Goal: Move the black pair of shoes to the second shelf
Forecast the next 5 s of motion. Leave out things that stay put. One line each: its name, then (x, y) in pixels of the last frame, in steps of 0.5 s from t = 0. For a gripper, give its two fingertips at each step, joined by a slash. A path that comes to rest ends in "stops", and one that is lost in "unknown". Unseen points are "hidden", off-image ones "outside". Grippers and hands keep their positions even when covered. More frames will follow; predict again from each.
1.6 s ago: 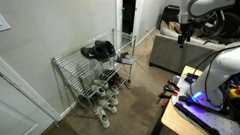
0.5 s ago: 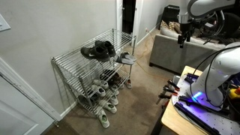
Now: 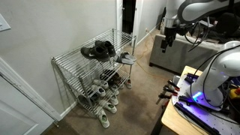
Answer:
gripper: (170, 47)/(164, 52) (146, 52)/(139, 56) (140, 53)/(133, 56) (132, 57)/(125, 60) (127, 62)/(121, 67) (124, 58)/(118, 64) (112, 48)/(106, 54) (107, 47)/(101, 53) (107, 39)/(100, 44) (112, 40)/(104, 44) (108, 47)/(100, 51)

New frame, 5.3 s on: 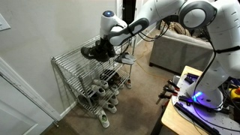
black sneaker with white logo: (95, 54) (95, 54) (97, 52) (98, 51) (107, 48) (123, 47) (132, 54) (127, 64) (123, 66) (120, 69) (113, 68)
black sneaker: (106, 48) (106, 48) (107, 46) (109, 43) (117, 40) (131, 36) (138, 44) (133, 56) (129, 59) (126, 62) (120, 63)
gripper: (108, 47)/(100, 51) (109, 48)/(102, 51) (107, 49)/(104, 51) (104, 45)/(102, 46) (112, 40)/(111, 41) (128, 36)/(127, 38) (135, 45)/(134, 46) (132, 55)/(131, 56) (127, 58)/(126, 59) (125, 62)/(125, 63) (120, 62)/(119, 62)

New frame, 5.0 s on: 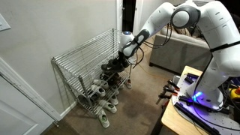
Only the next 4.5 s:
black sneaker with white logo: (113, 68) (112, 69) (110, 69) (109, 69) (107, 69) (107, 70) (108, 71) stops
black sneaker: (120, 63) (119, 64) (118, 65) (116, 65) (114, 65) (115, 66) (116, 67) stops
gripper: (120, 62)/(119, 62) (119, 62)/(118, 62) (118, 65)/(117, 65) (115, 63)/(114, 64) (113, 64)/(112, 64) (114, 63)/(111, 65) (114, 61)/(108, 64) (120, 59)/(114, 62) (127, 59)/(122, 63) (131, 57)/(125, 61)

